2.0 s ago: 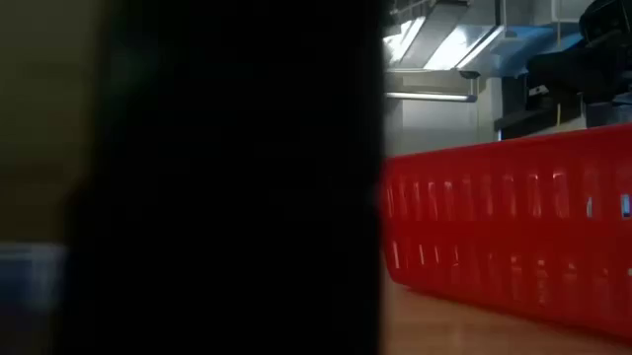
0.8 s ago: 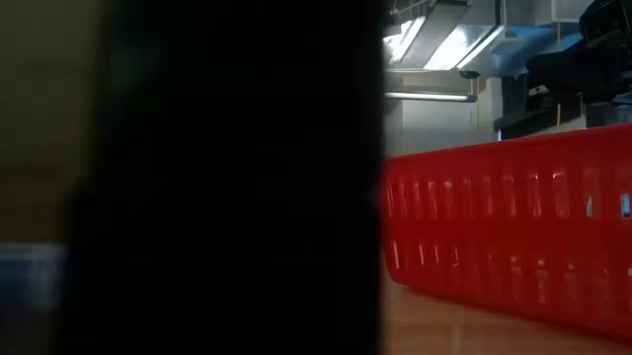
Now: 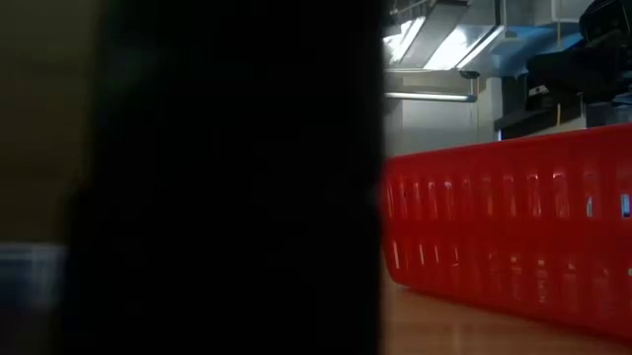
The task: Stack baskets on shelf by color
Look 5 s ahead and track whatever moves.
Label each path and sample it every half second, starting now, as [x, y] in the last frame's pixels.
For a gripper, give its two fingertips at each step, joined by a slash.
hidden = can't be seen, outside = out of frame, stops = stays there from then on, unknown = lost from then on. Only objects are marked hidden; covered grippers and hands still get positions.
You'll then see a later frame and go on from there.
black robot gripper: [528, 63]/[528, 77] [528, 63]/[528, 77] [528, 63]/[528, 77] [528, 63]/[528, 77] [500, 40]/[506, 47] [482, 16]/[487, 24] [478, 21]/[483, 29] stops

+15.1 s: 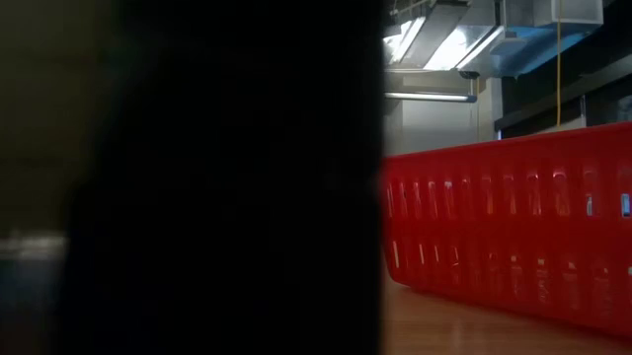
black robot gripper: outside outside outside outside outside outside outside outside [471, 68]/[523, 49] [470, 100]/[512, 85] [468, 139]/[498, 131]

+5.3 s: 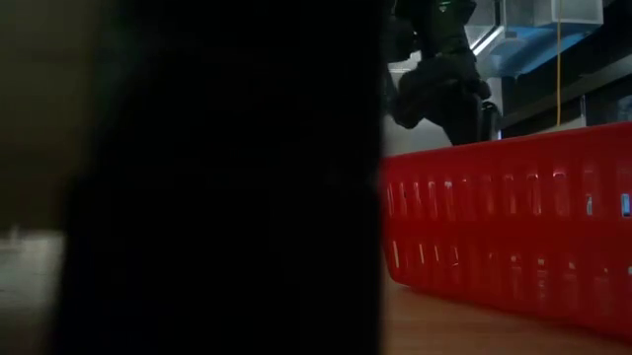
orange plastic basket: hidden hidden hidden hidden hidden hidden hidden [476, 158] [435, 91] hidden hidden
black robot gripper: [467, 163]/[490, 158] [514, 165]/[545, 161] [533, 181]/[572, 178] [541, 197]/[587, 195] [530, 196]/[583, 192] [524, 210]/[575, 206] [527, 226]/[551, 224] [507, 176]/[517, 176] [441, 67]/[449, 65] outside outside

